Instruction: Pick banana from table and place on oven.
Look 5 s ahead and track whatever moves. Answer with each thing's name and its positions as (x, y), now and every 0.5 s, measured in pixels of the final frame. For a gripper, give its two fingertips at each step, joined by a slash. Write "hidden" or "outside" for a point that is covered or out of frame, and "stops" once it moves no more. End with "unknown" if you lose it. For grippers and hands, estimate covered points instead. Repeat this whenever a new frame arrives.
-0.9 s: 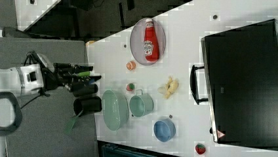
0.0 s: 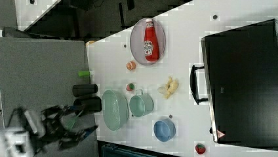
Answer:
peeled yellow plush banana: (170, 88) (170, 88) (170, 88) (169, 87) (168, 86) (165, 86) (151, 86) (149, 86) (162, 85) (175, 85) (193, 85)
black robot gripper: (81, 108)/(98, 126) (109, 99)/(123, 116) (137, 91)/(149, 106) (154, 87)/(164, 99) (160, 88)/(167, 95) (161, 88)/(167, 92) (147, 88)/(153, 92) (145, 87)/(151, 93) (156, 87)/(163, 93) (168, 86)/(175, 93) (185, 86)/(193, 94)

